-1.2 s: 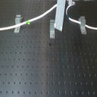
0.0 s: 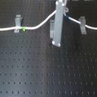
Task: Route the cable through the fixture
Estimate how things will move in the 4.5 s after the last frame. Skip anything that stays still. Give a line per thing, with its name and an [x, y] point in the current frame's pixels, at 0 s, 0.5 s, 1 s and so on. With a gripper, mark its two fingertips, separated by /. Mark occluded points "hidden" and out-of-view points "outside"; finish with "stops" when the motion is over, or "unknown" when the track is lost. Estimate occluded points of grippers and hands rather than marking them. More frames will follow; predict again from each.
white cable: [49, 19] [48, 18] [48, 19] [48, 20] [47, 21] [47, 21] [47, 22] [47, 22] [48, 22] [48, 22]
robot gripper: [64, 14]/[65, 13] [56, 13]/[57, 12] [52, 14]/[53, 13] [50, 17]/[51, 16] [47, 20]/[48, 18] [46, 21]/[48, 19] [46, 23]/[48, 21] [46, 24]/[48, 22] [47, 22]/[49, 21] [47, 22]/[49, 21]

